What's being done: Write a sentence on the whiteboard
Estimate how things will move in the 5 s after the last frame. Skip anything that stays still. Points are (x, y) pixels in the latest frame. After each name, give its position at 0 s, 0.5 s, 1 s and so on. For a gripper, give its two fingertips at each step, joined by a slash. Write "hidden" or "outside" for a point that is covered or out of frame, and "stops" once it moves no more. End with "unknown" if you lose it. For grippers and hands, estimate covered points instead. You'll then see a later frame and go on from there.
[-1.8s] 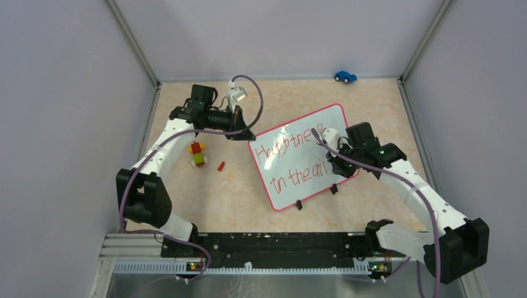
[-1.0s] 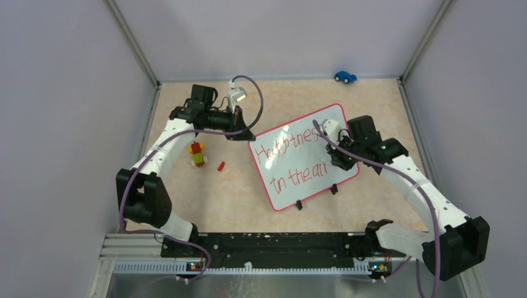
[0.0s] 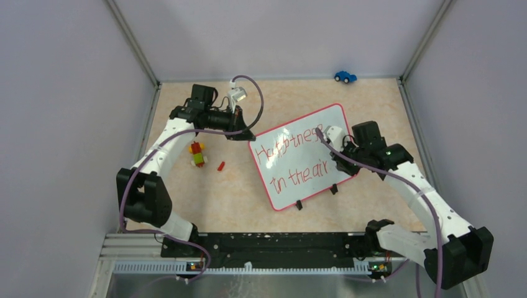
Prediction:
white marker pen: (340, 166) (339, 166) (336, 159) (328, 156) (325, 145) (326, 142) (326, 142) (326, 142) (322, 142) (315, 142) (308, 142)
red marker cap: (221, 166) (221, 166) (221, 166) (221, 166) (221, 166) (221, 166) hidden hidden hidden hidden (268, 159)
robot's left gripper: (255, 138)/(256, 139) (255, 138)/(256, 138) (256, 142)/(259, 146) (213, 117)/(222, 121) (204, 161)/(213, 165) (214, 168)/(222, 173) (216, 166)/(223, 171) (220, 164)/(221, 164) (213, 155)/(214, 155) (232, 112)/(233, 113) (262, 155)/(262, 156)
robot's right gripper: (339, 166)/(340, 166) (339, 166)/(339, 165) (333, 159)/(333, 158) (325, 154)/(325, 154) (322, 144)/(322, 143) (323, 140)/(324, 140) (323, 140)/(324, 140) (323, 140)/(324, 139) (322, 140)/(322, 140) (312, 137)/(312, 137) (305, 140)/(305, 140)

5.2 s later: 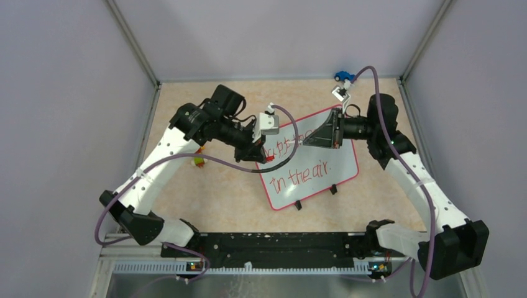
white marker pen: (305, 142) (301, 147) (298, 152) (296, 155) (296, 157) (298, 150) (302, 132) (301, 127) (296, 134) stops
red marker cap: (268, 159) (269, 159) (271, 158) (272, 159) (275, 161) (278, 154) (282, 135) (284, 129) (279, 137) stops
robot's left gripper: (266, 160)/(266, 161) (268, 160)/(268, 161) (269, 159)/(269, 160) (270, 160)/(270, 161) (272, 162)/(272, 163) (275, 161)/(275, 162) (263, 107)/(269, 122) (271, 135)/(272, 143) (276, 137)/(276, 143) (279, 141)/(279, 141) (280, 143)/(279, 143)
robot's right gripper: (303, 142)/(303, 141) (297, 150)/(297, 149) (297, 154)/(297, 154) (296, 155)/(296, 154) (294, 157)/(294, 157) (290, 157)/(290, 157) (302, 129)/(302, 129) (301, 127)/(301, 127) (295, 136)/(295, 136) (293, 136)/(293, 136) (291, 138)/(291, 137)

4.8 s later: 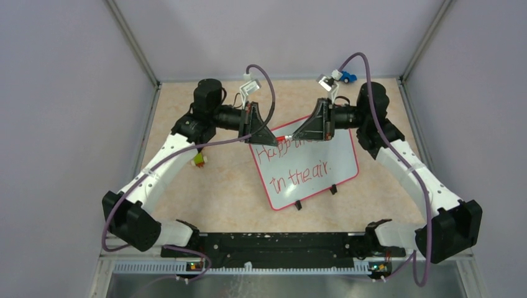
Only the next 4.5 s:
white marker pen: (294, 137) (293, 135) (297, 146) hidden (278, 127) (217, 106) (220, 153) (227, 160) (233, 165) (233, 165)
red marker cap: (278, 139) (278, 137) (282, 148) hidden (265, 131) (208, 122) (213, 164) (219, 171) (226, 176) (226, 176)
robot's left gripper: (279, 142)/(279, 143) (278, 138)/(278, 139) (281, 134)/(284, 150) (286, 152)/(286, 156) (274, 136)/(274, 137) (214, 114)/(215, 114) (219, 162)/(219, 162) (219, 166)/(222, 167) (214, 164)/(227, 165) (179, 101)/(200, 104)
robot's right gripper: (291, 137)/(291, 137) (292, 135)/(292, 135) (293, 145)/(293, 145) (290, 151)/(290, 151) (300, 136)/(301, 131) (330, 115)/(336, 111) (347, 122)/(356, 120) (347, 128)/(357, 124) (347, 130)/(357, 127) (370, 100)/(384, 97)

